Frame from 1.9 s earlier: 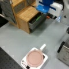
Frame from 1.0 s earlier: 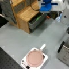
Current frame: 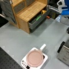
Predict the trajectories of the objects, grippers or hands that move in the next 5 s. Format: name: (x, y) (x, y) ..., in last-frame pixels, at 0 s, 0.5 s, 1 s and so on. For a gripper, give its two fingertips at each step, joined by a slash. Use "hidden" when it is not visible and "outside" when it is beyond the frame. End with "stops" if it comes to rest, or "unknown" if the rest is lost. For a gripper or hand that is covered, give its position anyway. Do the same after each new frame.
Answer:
glass oven door with black frame: (68, 37) (68, 37) (68, 37) (68, 37) (67, 36) (67, 36) (66, 34) (62, 34) (61, 34) stops
gripper: outside outside outside outside outside outside (68, 26)/outside (59, 28)/(67, 26) (57, 28)/(65, 26) (55, 27)/(63, 26) (53, 26)/(61, 25)

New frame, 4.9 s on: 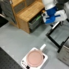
gripper: (53, 26)/(61, 25) (53, 23)/(62, 22) (55, 24)/(64, 22) (58, 25)/(67, 23) (59, 26)/(68, 23) (60, 27)/outside (60, 29)/(68, 24) (64, 30)/outside (68, 31)/outside outside outside

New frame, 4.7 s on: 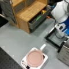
shiny metal oven tray: hidden hidden hidden hidden hidden hidden hidden hidden (66, 39) (65, 38) (65, 38)
gripper: outside outside outside outside outside outside outside outside outside (68, 31)/outside (68, 31)/outside

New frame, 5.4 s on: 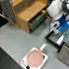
gripper: (68, 31)/outside (65, 32)/outside (63, 32)/outside (62, 31)/outside (60, 29)/outside (61, 27)/outside (62, 27)/outside (62, 28)/outside (61, 30)/outside (61, 32)/outside (61, 34)/outside

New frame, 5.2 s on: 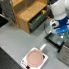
teal bowl: (68, 33) (68, 33) (68, 34) (68, 34) (68, 34) (68, 32) (68, 30) (67, 29) (66, 29) (63, 29) (57, 28)
orange toy carrot: hidden hidden hidden (68, 34) (68, 34) (68, 32) (66, 30) (64, 30) (62, 29) (59, 29) (54, 29)
gripper: (61, 34)/outside (61, 34)/outside (62, 35)/outside (65, 34)/(66, 34) (65, 33)/(65, 33) (64, 31)/(64, 31) (62, 30)/(63, 30) (61, 29)/(61, 29) (59, 28)/(59, 28) (55, 27)/(55, 27) (49, 25)/(50, 25)

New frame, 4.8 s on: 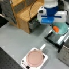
teal bowl: (60, 28) (52, 28) (42, 32) (31, 36) (23, 39) (21, 43) (21, 45) (20, 46) (19, 46) stops
orange toy carrot: (56, 29) (49, 29) (39, 35) (28, 38) (21, 41) (19, 45) (20, 48) (20, 49) (19, 48) (19, 48) (19, 48)
gripper: (51, 26)/(52, 26) (44, 25)/(45, 25) (34, 30)/(35, 30) (23, 32)/(24, 33) (17, 34)/(17, 34) (15, 39)/(15, 39) (15, 42)/(15, 42) (15, 43)/(15, 43) (13, 42)/(17, 44) (11, 41)/(18, 44) (11, 36)/(19, 40)

